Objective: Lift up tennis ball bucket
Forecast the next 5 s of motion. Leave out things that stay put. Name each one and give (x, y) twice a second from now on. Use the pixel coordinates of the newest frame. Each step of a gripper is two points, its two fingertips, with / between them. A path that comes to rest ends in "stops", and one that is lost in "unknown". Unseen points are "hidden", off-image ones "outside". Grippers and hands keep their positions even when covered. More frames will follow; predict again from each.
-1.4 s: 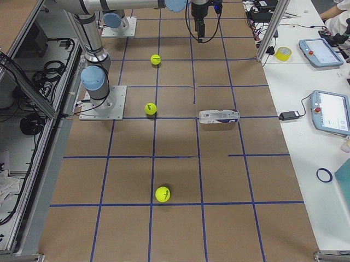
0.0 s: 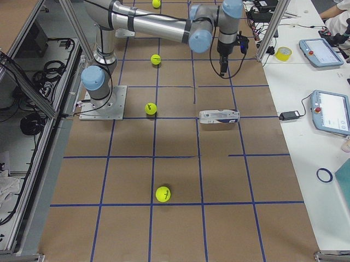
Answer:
clear tennis ball can with white label: (219, 117) (219, 117) (219, 117) (219, 117) (219, 117) (221, 108) (217, 85) (212, 60) (208, 54) (204, 54) (201, 54)
robot's right gripper: (222, 65)/(222, 76) (244, 95)/(245, 108) (240, 106)/(242, 119) (233, 109)/(237, 122) (233, 111)/(236, 122) (235, 105)/(239, 115) (229, 73)/(236, 80) (213, 49)/(224, 50) (198, 40)/(208, 38) (194, 41)/(204, 40) (201, 34)/(214, 34)

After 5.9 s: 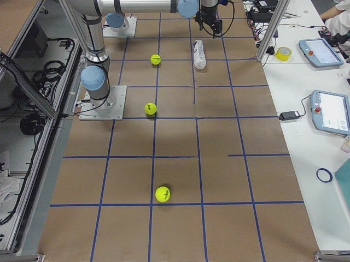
clear tennis ball can with white label: (199, 54) (199, 54) (199, 54) (199, 54) (199, 54) (202, 50) (211, 38) (216, 31) (213, 32) (211, 33) (210, 33)
robot's left gripper: outside/(194, 3) (198, 18)/(200, 19) (200, 32)/(202, 31) (198, 43)/(200, 41) (197, 46)/(199, 45) (200, 45)/(202, 45) (215, 32)/(215, 32) (222, 18)/(222, 18) (218, 22)/(218, 22) (213, 29)/(213, 29) (212, 26)/(212, 31)
robot's right gripper: (202, 30)/(214, 38) (196, 29)/(206, 39) (199, 29)/(203, 40) (199, 28)/(200, 39) stops

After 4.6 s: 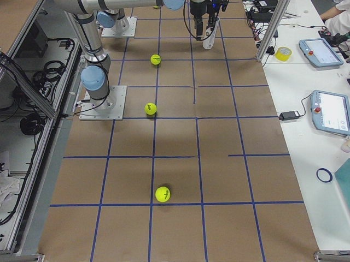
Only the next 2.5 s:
robot's left gripper: (213, 29)/(213, 30) (212, 25)/(212, 30) (209, 7)/(209, 14) outside outside outside

